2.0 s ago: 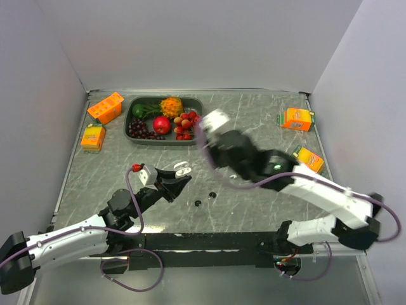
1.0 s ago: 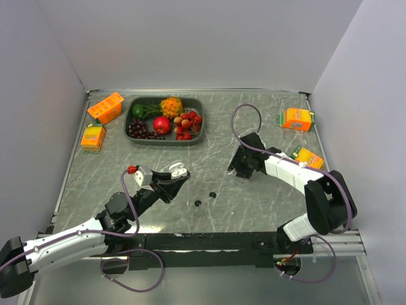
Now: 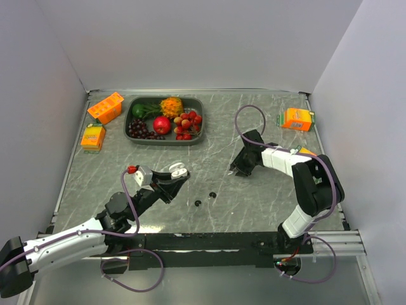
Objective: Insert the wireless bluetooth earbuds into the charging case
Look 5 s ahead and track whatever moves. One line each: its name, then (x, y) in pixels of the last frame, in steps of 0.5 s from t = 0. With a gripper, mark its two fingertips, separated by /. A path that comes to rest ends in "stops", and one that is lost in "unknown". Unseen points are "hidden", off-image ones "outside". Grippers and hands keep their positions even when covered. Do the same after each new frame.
white charging case: (178, 170) (178, 170) (178, 170) (182, 170) (185, 171) (186, 172) (185, 174) (187, 173) stops
white earbud: (231, 173) (230, 173) (235, 162) (221, 150) (206, 159) (195, 168) (192, 170) stops
robot's left gripper: (183, 173)/(186, 177) (183, 173)/(186, 177) (183, 173)/(187, 177) (187, 173)/(191, 178) (191, 174)/(194, 178) (191, 175)/(194, 181) (191, 175)/(194, 181) (191, 175)/(195, 181) stops
robot's right gripper: (231, 169)/(236, 174) (230, 170)/(232, 172) (235, 158)/(238, 159) (220, 151)/(223, 150) (204, 160)/(206, 158) (194, 170)/(197, 167) (190, 172)/(192, 170) (192, 169)/(195, 166) stops

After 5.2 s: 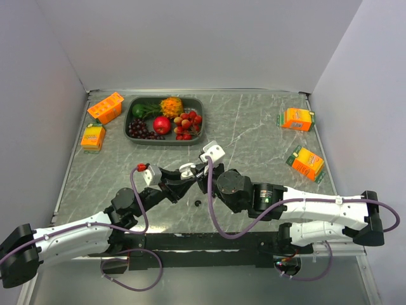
white charging case: (188, 171) (188, 171) (187, 170) (187, 169) (188, 172) (188, 175) (195, 167) (216, 152) (233, 152) stops
robot's left gripper: (193, 173)/(196, 178) (193, 173)/(196, 178) (192, 173)/(196, 178) (192, 172)/(195, 177) (193, 177)/(197, 182) (193, 176)/(196, 182) (193, 174)/(197, 178) (227, 157)/(231, 158) (234, 160)/(237, 159) (232, 163)/(237, 162) (227, 166)/(236, 164)
robot's right gripper: (192, 168)/(195, 165) (191, 168)/(194, 166) (190, 170)/(196, 166) (191, 165)/(202, 157) (189, 151)/(189, 151) (186, 164)/(186, 164) (204, 159)/(205, 158) (231, 153)/(233, 152) (237, 156)/(240, 156) (239, 158)/(241, 158) (241, 159)/(243, 158)

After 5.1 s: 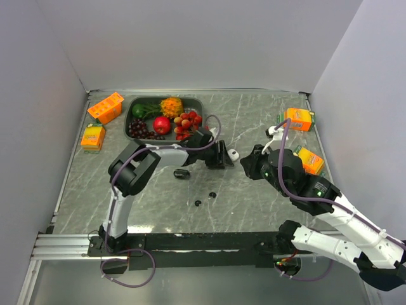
black charging case: (181, 173) (181, 173) (181, 173) (181, 173) hidden hidden hidden hidden (194, 186) stops
robot's left gripper: (224, 168)/(233, 166) (196, 166)/(214, 164) (160, 179)/(179, 174) (168, 181)/(189, 180) (171, 178)/(191, 178) (171, 177)/(190, 177) (173, 177)/(188, 177) (177, 173)/(189, 179) (187, 180)/(197, 195) (192, 180)/(201, 196) (193, 181)/(202, 197)
robot's right gripper: (241, 159)/(244, 159) (237, 164)/(243, 163) (219, 177)/(226, 175) (221, 174)/(229, 172) (222, 173)/(230, 172) (222, 173)/(230, 172) (223, 174)/(231, 172) (215, 168)/(229, 165) (202, 178)/(216, 172) (196, 184)/(210, 177) (194, 187)/(208, 180)

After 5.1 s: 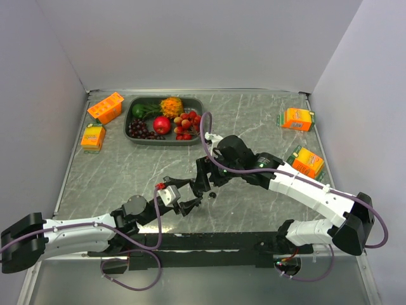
black charging case: (196, 188) (196, 188) (195, 186) (195, 186) (195, 186) (195, 186) (199, 182) (209, 176) hidden hidden hidden
robot's left gripper: (193, 181)/(202, 197) (192, 181)/(201, 197) (190, 180)/(200, 196) (190, 179)/(200, 195) (190, 179)/(200, 195) (190, 178)/(200, 195) (191, 181)/(198, 190) (184, 172)/(199, 192) (201, 177)/(209, 196) (210, 179)/(214, 195) (208, 170)/(214, 185)
robot's right gripper: (194, 187)/(209, 180) (196, 185)/(211, 178) (200, 183)/(215, 176) (196, 178)/(208, 173) (196, 179)/(202, 177) (199, 179)/(199, 179) (202, 174)/(202, 174) (209, 169)/(209, 169) (215, 166)/(215, 166) (212, 167)/(212, 167) (210, 168)/(210, 168)

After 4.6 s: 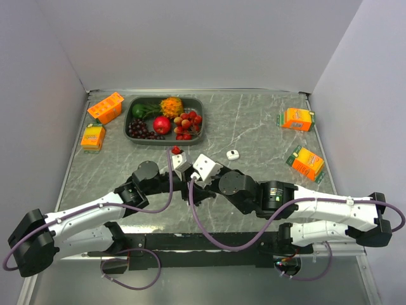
robot's left gripper: (210, 178)/(214, 193) (208, 171)/(213, 184) (211, 178)/(212, 183) (210, 178)/(212, 184) (208, 180)/(210, 185) (204, 180)/(205, 185) (183, 183)/(185, 188) stops
robot's right gripper: (211, 167)/(211, 167) (210, 169)/(210, 169) (210, 168)/(210, 168) (209, 169)/(209, 169) (205, 176)/(210, 167) (205, 173)/(218, 158) (215, 173)/(227, 169) (212, 193)/(219, 191) stops

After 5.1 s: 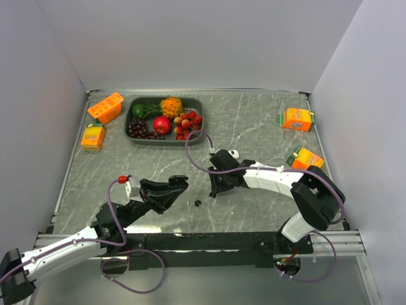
black charging case: (178, 182) (179, 182) (179, 182) (179, 182) (181, 181) (188, 174) (193, 177) (193, 182) stops
black earbud: (213, 194) (212, 194) (211, 193) (214, 185) (215, 177) (212, 169) (205, 177) hidden hidden hidden hidden
robot's left gripper: (181, 184)/(183, 188) (181, 184)/(184, 189) (182, 184)/(184, 189) (182, 185)/(185, 189) (182, 184)/(185, 189) (191, 177)/(193, 181) (195, 181)/(196, 186) (197, 187)/(198, 193) stops
robot's right gripper: (212, 191)/(218, 189) (210, 193)/(215, 191) (211, 192)/(212, 192) (215, 193)/(215, 193) (218, 169)/(218, 169) (215, 165)/(215, 165) (207, 174)/(207, 174) (193, 184)/(193, 184) (191, 183)/(191, 183) (190, 183)/(190, 183) (188, 184)/(188, 183)

